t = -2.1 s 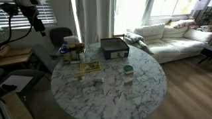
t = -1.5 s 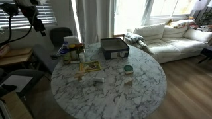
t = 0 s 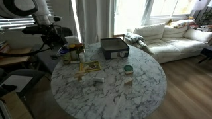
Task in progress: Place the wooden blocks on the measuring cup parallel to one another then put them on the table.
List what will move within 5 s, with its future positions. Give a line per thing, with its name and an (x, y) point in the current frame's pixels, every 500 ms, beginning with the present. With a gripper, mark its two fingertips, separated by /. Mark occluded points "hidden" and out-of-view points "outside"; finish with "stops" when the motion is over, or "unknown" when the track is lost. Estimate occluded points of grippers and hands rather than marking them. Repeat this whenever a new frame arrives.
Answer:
gripper: (65, 50)/(54, 50) (66, 52)/(55, 52) (80, 63)/(67, 65) (86, 68)/(75, 73) (86, 69)/(75, 73) (86, 70)/(75, 74) (85, 72)/(74, 76) (84, 73)/(72, 77) (84, 74)/(73, 78) (85, 75)/(75, 78) (86, 75)/(76, 78)

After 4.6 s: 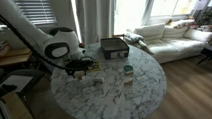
gripper: (85, 75)/(75, 78) (87, 75)/(77, 78) (87, 72)/(78, 76) (87, 71)/(77, 74) (86, 70)/(76, 74) (85, 71)/(76, 74) (85, 70)/(75, 74) (84, 71)/(75, 74) (84, 71)/(74, 74) stops

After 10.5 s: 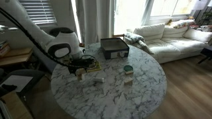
wooden block: (80, 71) (81, 70) (82, 68) (82, 67) (80, 69) (79, 71) (79, 72) (79, 73) stops
gripper: (86, 72)/(76, 76) (87, 71)/(77, 74) (87, 68)/(78, 73) (86, 66)/(80, 72) (82, 66)/(79, 74) (80, 69)/(78, 76) (79, 69)/(77, 77) (79, 70)/(78, 77) stops

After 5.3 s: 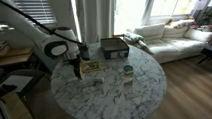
gripper: (79, 71)/(80, 77) (80, 71)/(80, 78) (80, 70)/(80, 78) (82, 69)/(81, 77) (83, 66)/(79, 75) (85, 67)/(77, 74) (85, 71)/(74, 76) (84, 72)/(73, 75) (85, 73)/(74, 76) (86, 73)/(75, 75) (85, 75)/(79, 76)

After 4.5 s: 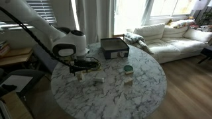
wooden block: (79, 76) (80, 76) (81, 73) (83, 70) (84, 68) (86, 69) (87, 71) (87, 73) stops
wooden block: (79, 77) (81, 77) (82, 74) (84, 72) (85, 69) (86, 70) (88, 72) (88, 74) stops
gripper: (86, 72)/(75, 75) (85, 75)/(78, 76) (84, 75)/(80, 77) (86, 73)/(82, 75) (87, 67)/(84, 69) (88, 67)/(86, 69) (89, 72)/(88, 74) (89, 72)/(88, 75) (88, 73)/(87, 76) (89, 70)/(87, 77) (93, 61)/(89, 69)

